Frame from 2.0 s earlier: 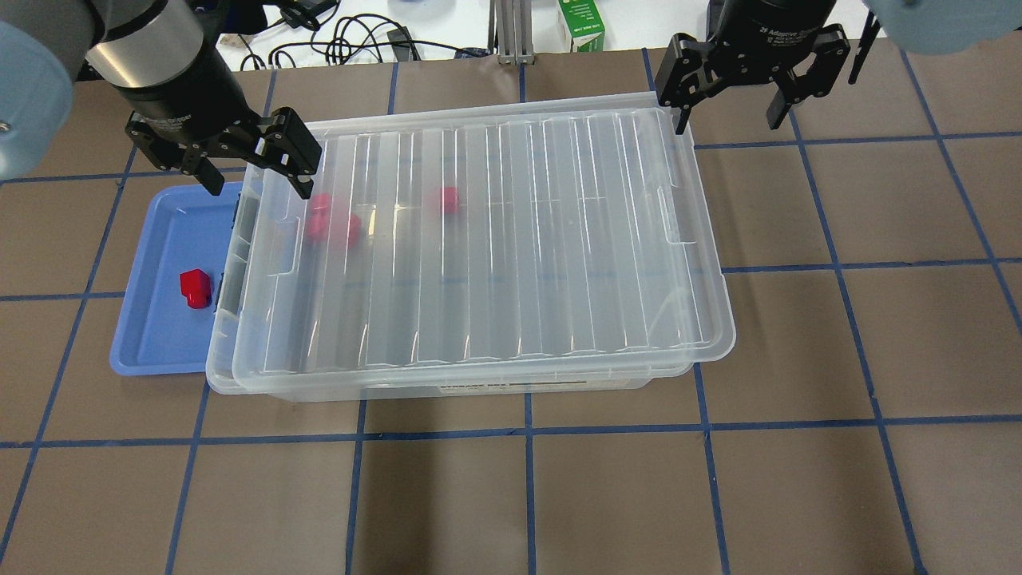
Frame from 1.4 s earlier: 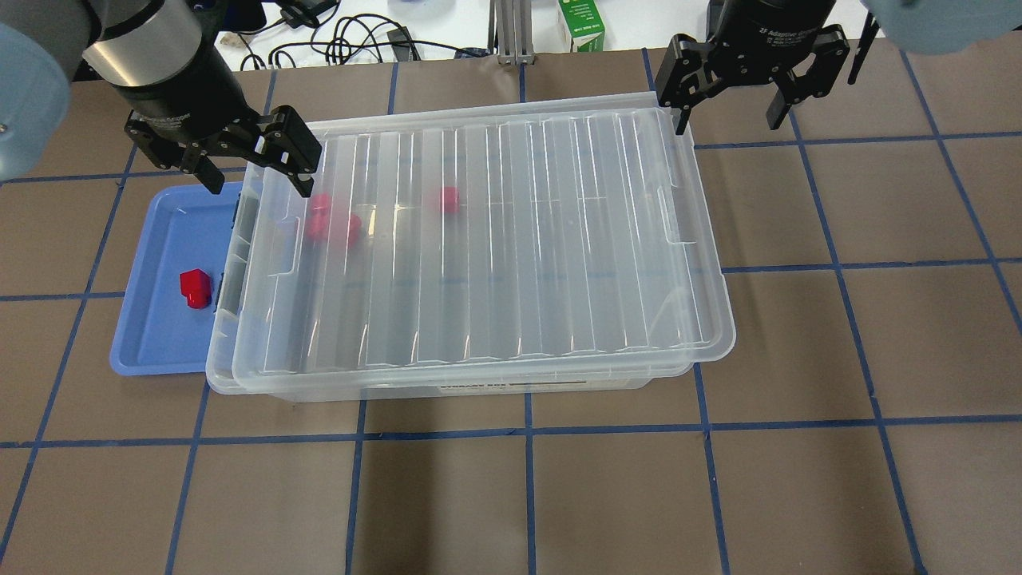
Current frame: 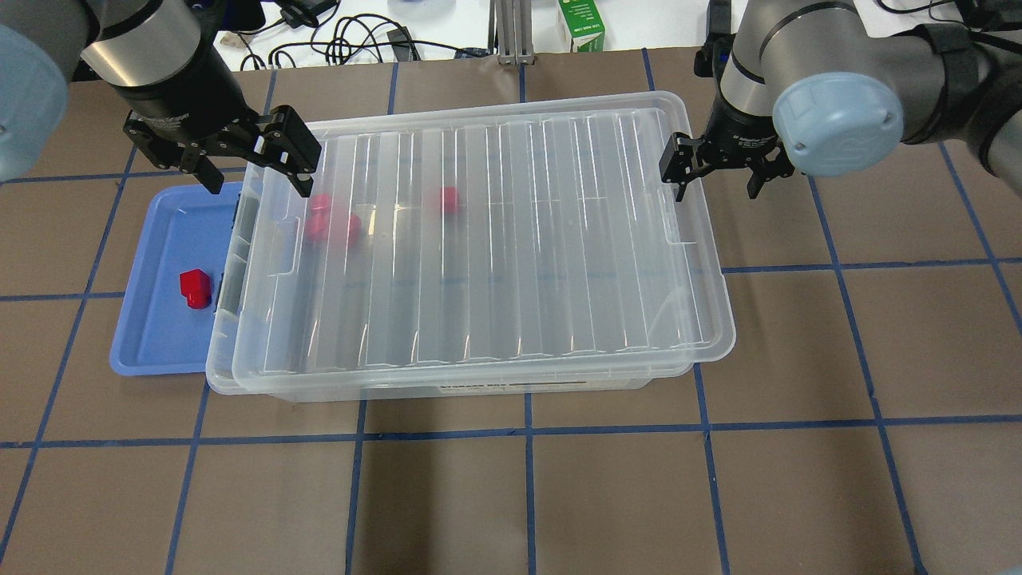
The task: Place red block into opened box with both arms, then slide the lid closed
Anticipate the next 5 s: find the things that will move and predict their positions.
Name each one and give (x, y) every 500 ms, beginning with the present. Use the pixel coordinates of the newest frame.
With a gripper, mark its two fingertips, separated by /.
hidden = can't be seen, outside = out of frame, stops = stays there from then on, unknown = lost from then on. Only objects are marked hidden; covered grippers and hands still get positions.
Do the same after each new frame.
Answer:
clear plastic lid: (479, 241) (520, 238) (571, 236) (607, 232) (621, 230) stops
red block: (195, 287) (195, 287) (195, 287) (195, 287) (195, 287) (195, 287) (195, 287) (192, 287) (163, 252) (201, 204) (270, 241)
robot's left gripper: (224, 187)/(305, 190) (223, 187)/(305, 190) (186, 185)/(267, 182) (99, 210)/(172, 202) (101, 275)/(161, 264) (137, 293)/(192, 280) (162, 299)/(212, 283) (188, 295)/(213, 287) (160, 257)/(181, 251) (199, 206)/(224, 204) (275, 243)/(299, 242)
robot's right gripper: (682, 194)/(750, 192) (725, 199)/(795, 189) (778, 193)/(849, 183) (811, 192)/(884, 183) (830, 191)/(904, 184) (828, 144)/(908, 139) (758, 98)/(843, 101) (704, 127)/(793, 122) (703, 136)/(792, 130) stops

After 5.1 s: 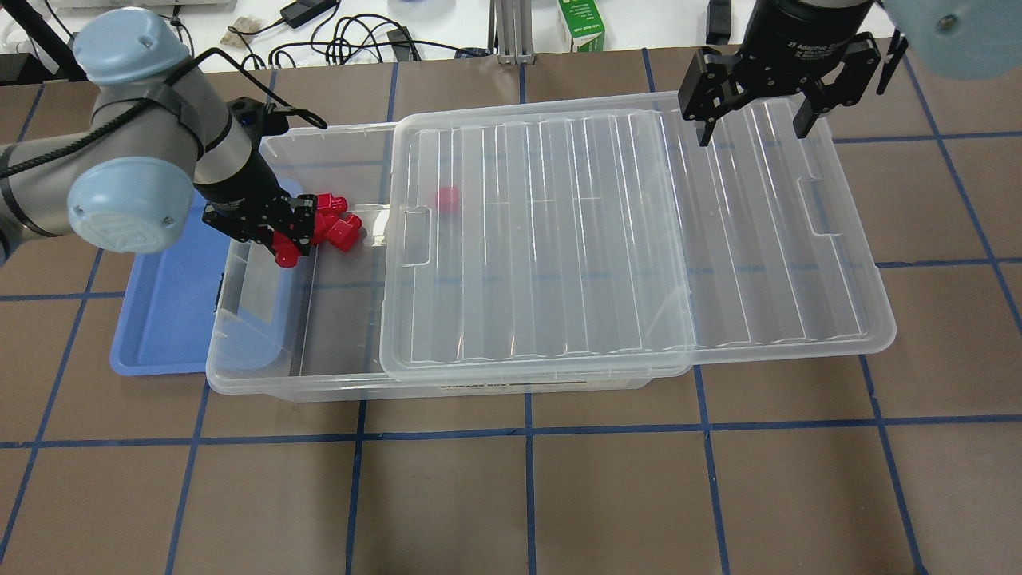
clear plastic lid: (624, 230) (624, 230) (624, 230) (624, 230) (624, 230) (624, 230) (624, 230) (624, 230) (622, 230) (597, 233) (526, 238)
red block: (283, 249) (304, 278) (321, 286) (327, 292) (347, 316) stops
robot's left gripper: (282, 252)/(305, 250) (302, 280)/(324, 279) (319, 290)/(341, 288) (325, 296)/(347, 295) (308, 286)/(354, 283) (281, 246)/(343, 242) (241, 191)/(314, 188) (197, 159)/(281, 157) (203, 170)/(287, 168) stops
robot's right gripper: (705, 138)/(794, 131) (704, 138)/(793, 132) (704, 138)/(792, 132) (704, 138)/(792, 132) (703, 138)/(791, 131) (738, 128)/(825, 120) (869, 128)/(956, 122) (885, 188)/(960, 183) (869, 217)/(939, 214) (836, 220)/(904, 218) (761, 219)/(828, 214)

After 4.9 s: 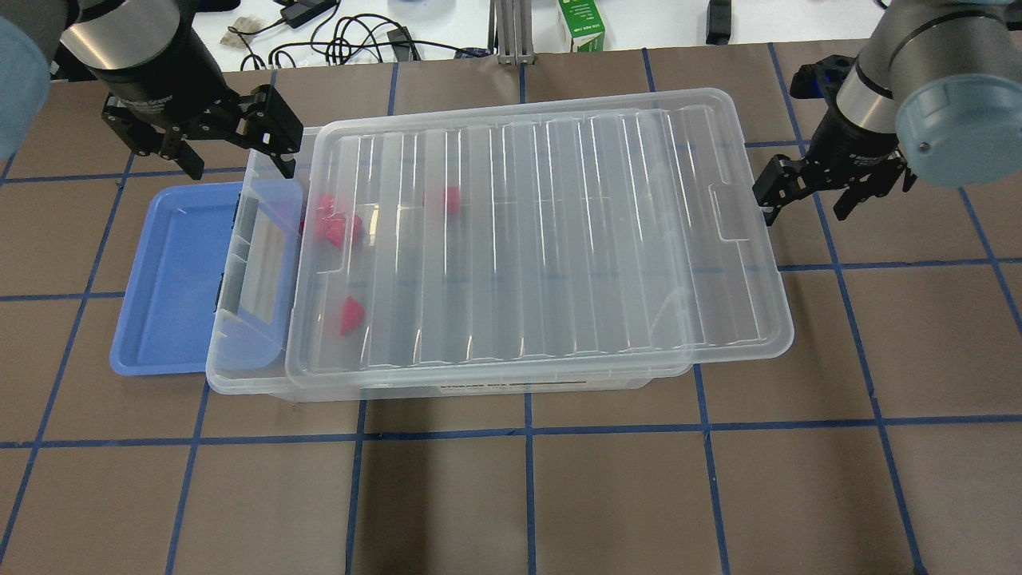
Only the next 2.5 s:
clear plastic lid: (532, 238) (478, 242) (466, 244) stops
robot's right gripper: (768, 218)/(835, 214) (716, 223)/(783, 215) (708, 199)/(776, 190) (706, 135)/(787, 130) (674, 136)/(760, 132) (675, 138)/(760, 133)

